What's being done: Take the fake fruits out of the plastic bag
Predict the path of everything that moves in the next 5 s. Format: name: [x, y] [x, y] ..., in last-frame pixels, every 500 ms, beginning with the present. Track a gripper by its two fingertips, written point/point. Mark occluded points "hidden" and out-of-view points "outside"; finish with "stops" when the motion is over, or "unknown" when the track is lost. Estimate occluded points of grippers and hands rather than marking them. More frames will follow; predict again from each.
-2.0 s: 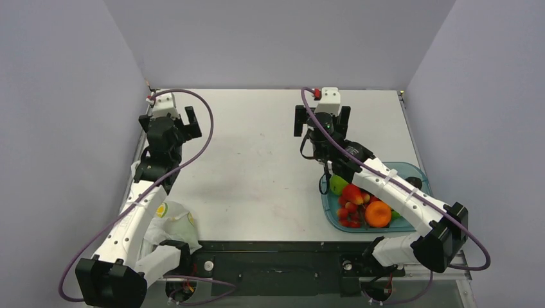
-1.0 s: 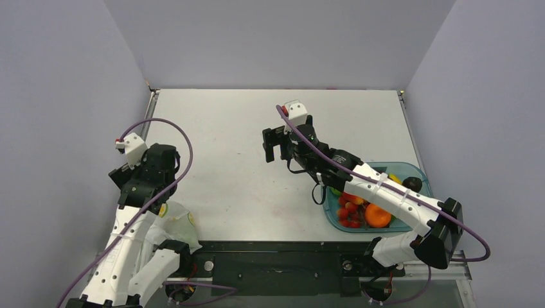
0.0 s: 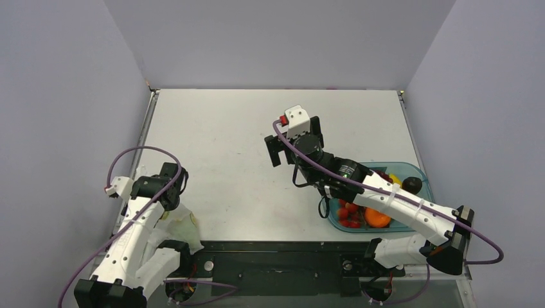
white plastic bag with lemon print: [172, 225] [174, 223] [174, 223] [175, 222] [181, 216] [195, 201] [222, 192] [233, 187] stops
robot's left gripper: [144, 218]/[148, 208] [164, 184]/[164, 184] [185, 178]/[197, 170] [139, 219]/[146, 203] [154, 217]/[159, 208] [183, 178]/[183, 178] [235, 169]/[237, 168] [225, 135]/[234, 131] [234, 157]/[246, 156] [241, 160]/[241, 160] [241, 159]/[241, 159]
robot's right gripper: [272, 144]/[299, 133] [272, 144]/[300, 133] [268, 149]/[294, 137] [267, 150]/[293, 137] [267, 149]/[293, 136] [266, 150]/[292, 137] [263, 154]/[289, 142] [265, 171]/[290, 162] [239, 178]/[259, 174] [227, 185]/[247, 179] [220, 178]/[232, 174]

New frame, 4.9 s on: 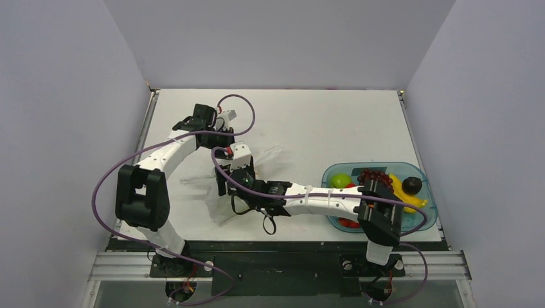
robot's left gripper: [241, 159]/[241, 159] [239, 157]/[239, 157] [239, 155]/[239, 155] [239, 155]/[239, 155] [231, 153]/[231, 153] [220, 150]/[220, 150] [220, 149]/[220, 149] [224, 149]/[224, 149] [228, 154]/[228, 154] [225, 153]/[225, 153] [223, 153]/[223, 153]
robot's right gripper: [218, 178]/[233, 173] [230, 177]/[232, 177] [224, 180]/[234, 175] [224, 178]/[230, 175] [234, 189]/[234, 189] [252, 210]/[252, 210] [245, 210]/[252, 205] [226, 189]/[240, 180] [230, 176]/[243, 169] [223, 182]/[235, 175] [230, 183]/[230, 183]

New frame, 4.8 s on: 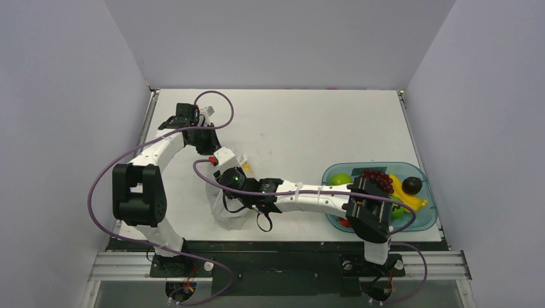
white plastic bag with lemon print: [232, 189] [232, 179] [232, 174] [233, 174] [234, 173] [236, 173] [238, 174] stops
robot's left gripper: [224, 153]/[224, 153] [210, 147]/[210, 147] [207, 147]/[207, 147] [206, 144]/[206, 144] [206, 144]/[206, 144] [206, 145]/[206, 145] [198, 145]/[207, 142] [247, 164]/[257, 169] [256, 168]/[264, 179] [253, 161]/[255, 163] [237, 147]/[237, 147]
robot's right gripper: [225, 183]/[229, 180] [247, 186]/[247, 186] [270, 185]/[270, 185] [241, 172]/[253, 165] [241, 180]/[244, 178] [281, 181]/[281, 181] [282, 185]/[282, 185] [280, 184]/[280, 184] [282, 182]/[282, 182] [278, 187]/[278, 187] [270, 177]/[270, 177]

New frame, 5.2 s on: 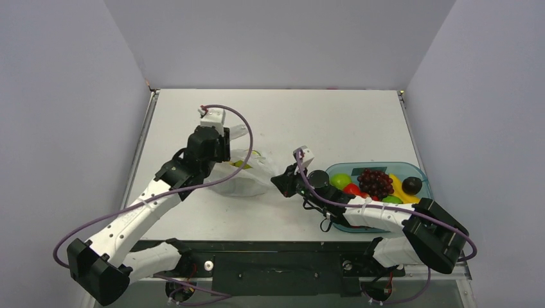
white plastic bag with lemon print: [240, 173] [237, 173] [234, 173] [238, 176] [241, 178] [241, 180] [243, 180] [245, 174] [245, 155] [245, 139] [240, 165]
yellow fake fruit: [241, 166] hidden hidden hidden hidden hidden hidden hidden hidden [253, 134] hidden
robot's left gripper: [218, 143]/[227, 144] [223, 151]/[239, 153] [261, 152]/[269, 162] [250, 156]/[262, 166] [245, 162]/[258, 171] [246, 149]/[260, 159] [252, 169]/[259, 176] [233, 146]/[233, 146] [183, 90]/[183, 90] [188, 137]/[188, 137] [196, 189]/[197, 188]
robot's right gripper: [271, 179]/[271, 179] [272, 182]/[272, 182] [270, 188]/[270, 188] [270, 180]/[270, 180] [274, 187]/[274, 187] [273, 179]/[273, 179] [273, 178]/[273, 178] [279, 172]/[279, 172] [290, 97]/[290, 97] [282, 139]/[284, 139] [273, 187]/[287, 180]

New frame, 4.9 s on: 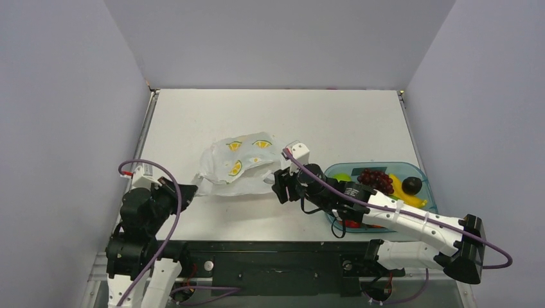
white plastic bag with lemon print: [240, 165] [241, 165] [241, 165] [240, 164] [239, 165] [237, 166] [234, 167] [232, 168] [229, 168] [232, 168] [234, 168]
robot's left gripper: [195, 186]/[195, 186] [190, 185]/[199, 183] [201, 169]/[212, 170] [233, 187]/[244, 198] [231, 190]/[235, 194] [216, 188]/[216, 188] [190, 178]/[190, 178] [185, 184]/[185, 184] [187, 185]/[187, 185] [172, 184]/[172, 184] [166, 190]/[166, 190]
robot's right gripper: [273, 186]/[286, 180] [269, 185]/[286, 176] [273, 167]/[294, 163] [271, 156]/[292, 157] [266, 160]/[287, 160] [242, 167]/[261, 162] [247, 199]/[255, 196] [260, 197]/[267, 194] [224, 178]/[232, 174] [267, 184]/[272, 183] [288, 178]/[288, 178]

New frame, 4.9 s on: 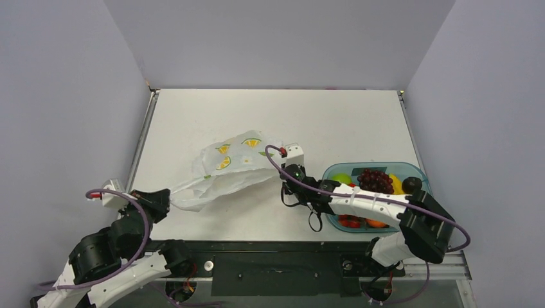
white plastic bag with lemon print: [234, 168] [236, 173] [242, 134] [232, 162] [233, 170] [235, 171] [237, 172] [243, 168] [248, 164] [246, 167] [241, 174]
yellow fake fruit: hidden [241, 167] hidden hidden hidden hidden hidden hidden [241, 155] [241, 154] hidden
dark fake grapes: hidden [227, 176] hidden hidden hidden hidden hidden hidden [234, 158] [233, 161] [230, 167]
robot's left gripper: [167, 189]/[167, 189] [159, 180]/[159, 180] [177, 102]/[177, 102] [182, 187]/[182, 187] [179, 194]/[188, 191] [231, 165]/[242, 166] [254, 163]/[267, 167] [238, 159]/[252, 160] [225, 159]/[225, 159] [232, 160]/[232, 160] [225, 163]/[225, 163]
robot's right gripper: [286, 178]/[286, 178] [289, 164]/[289, 164] [270, 76]/[270, 76] [284, 152]/[284, 152] [289, 166]/[289, 166] [288, 165]/[293, 163] [287, 170]/[292, 168] [288, 167]/[288, 167] [296, 163]/[296, 163] [288, 168]/[304, 162] [260, 182]/[268, 178]

